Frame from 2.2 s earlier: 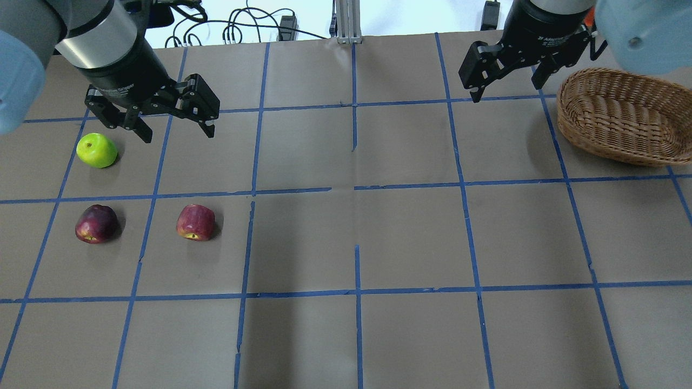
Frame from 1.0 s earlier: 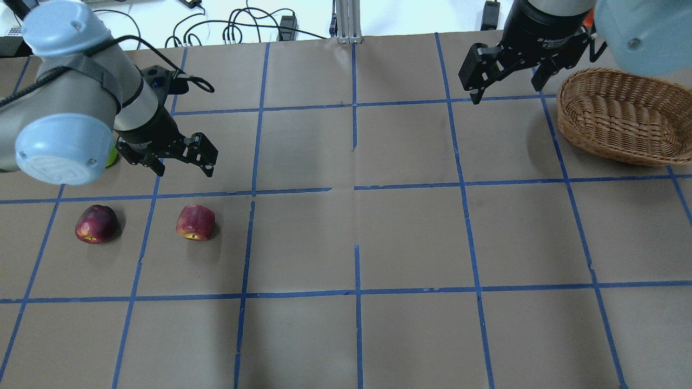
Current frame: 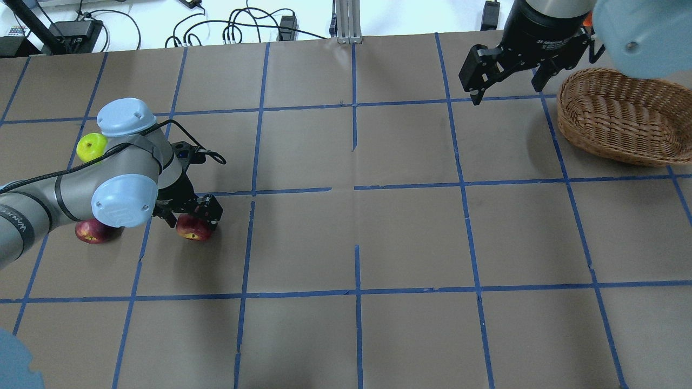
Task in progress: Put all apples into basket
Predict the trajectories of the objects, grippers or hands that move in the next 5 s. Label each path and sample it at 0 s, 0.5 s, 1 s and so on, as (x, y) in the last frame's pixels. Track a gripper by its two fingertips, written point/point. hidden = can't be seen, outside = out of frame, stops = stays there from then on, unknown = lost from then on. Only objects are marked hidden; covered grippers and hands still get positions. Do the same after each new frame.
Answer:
red apple: (197, 223) (196, 218) (246, 198) (301, 176) (357, 183) (361, 184) (361, 184) (362, 183) (363, 183) (368, 177) (449, 135)
robot's left gripper: (176, 223)/(213, 226) (183, 224)/(215, 226) (231, 191)/(263, 187) (324, 188)/(355, 182) (340, 185)/(377, 177) (282, 150)/(321, 138) (163, 144)/(207, 139) (89, 162)/(129, 164) (83, 197)/(119, 199) (81, 224)/(116, 227) (86, 228)/(120, 231)
robot's right gripper: (476, 100)/(532, 88) (476, 100)/(533, 89) (476, 101)/(533, 89) (476, 102)/(533, 90) (476, 109)/(532, 96) (466, 120)/(519, 110) (386, 139)/(431, 133) (352, 165)/(393, 160) (345, 180)/(382, 175) (354, 173)/(384, 171) (449, 113)/(483, 111)

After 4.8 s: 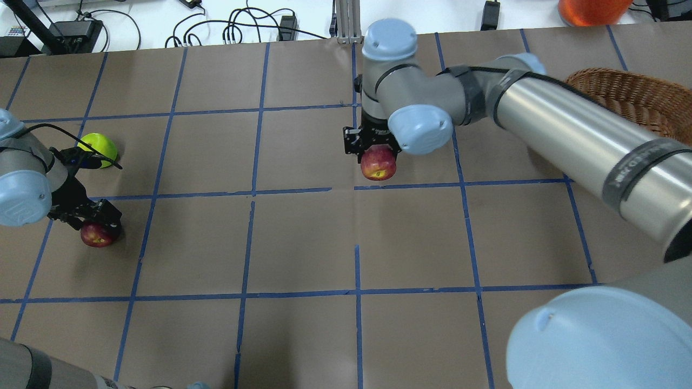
red apple: (378, 162) (549, 98) (614, 94) (613, 103) (611, 108) (602, 95) stops
dark red apple: (99, 229) (99, 222) (169, 202) (261, 195) (339, 187) (347, 182) stops
robot's left gripper: (84, 228)/(119, 231) (90, 222)/(120, 224) (150, 182)/(182, 179) (264, 176)/(295, 166) (326, 195)/(356, 184) (333, 188)/(364, 175) (309, 166)/(344, 148) (231, 139)/(268, 124) (134, 142)/(171, 132) (77, 121)/(114, 121) (68, 132)/(100, 135)
robot's right gripper: (393, 138)/(425, 137) (544, 92)/(578, 86) (615, 101)/(646, 93) (600, 111)/(629, 107) (595, 103)/(632, 98) (572, 83)/(611, 78) (533, 83)/(573, 79) (427, 114)/(466, 109) (344, 155)/(383, 150) (331, 179)/(368, 175) (335, 181)/(367, 178)

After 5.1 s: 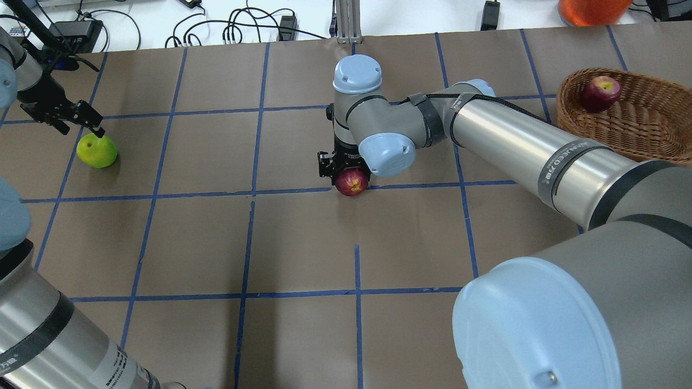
dark red apple: (351, 178) (417, 108) (529, 76) (658, 82) (639, 110) (632, 113) (626, 131) stops
green apple: (97, 150) (97, 150) (95, 148) (89, 144) (129, 134) (205, 133) (335, 170) (346, 186) stops
robot's left gripper: (68, 134)/(100, 137) (79, 146)/(108, 150) (89, 154)/(117, 158) (85, 147)/(110, 150) (128, 138)/(157, 135) (247, 147)/(280, 139) (330, 187)/(361, 179) (322, 178)/(359, 170) (275, 144)/(318, 134) (225, 135)/(278, 129) (192, 143)/(246, 141)
robot's right gripper: (337, 177)/(368, 174) (408, 102)/(443, 102) (549, 72)/(585, 67) (637, 87)/(669, 78) (647, 98)/(683, 88) (639, 78)/(678, 65) (592, 65)/(632, 53) (520, 67)/(561, 59) (436, 95)/(478, 91) (349, 133)/(390, 131) (325, 172)/(363, 170)

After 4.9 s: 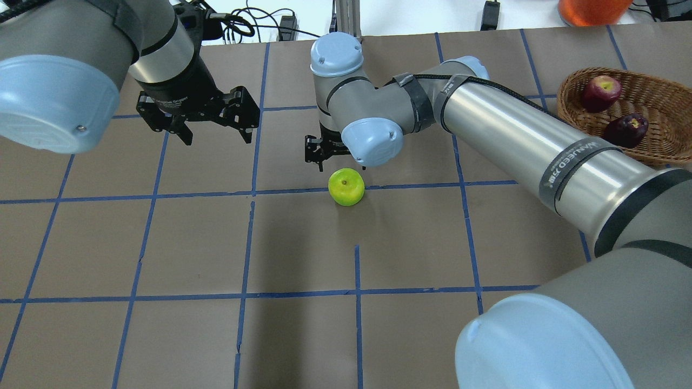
green apple: (346, 187) (345, 178) (356, 167) (496, 117) (619, 77) (658, 89) (644, 103) (636, 108) stops
robot's left gripper: (194, 141)/(248, 139) (182, 159)/(238, 154) (181, 159)/(237, 154) (182, 156)/(238, 152) (181, 153)/(237, 149) stops
robot's right gripper: (325, 168)/(364, 167) (329, 189)/(367, 187) (334, 162)/(369, 161) (459, 93)/(495, 90) (615, 83)/(650, 72) (648, 95)/(681, 82) (653, 91)/(691, 77) (582, 66)/(629, 59) (467, 100)/(522, 92) (454, 109)/(507, 101) (454, 108)/(505, 101)

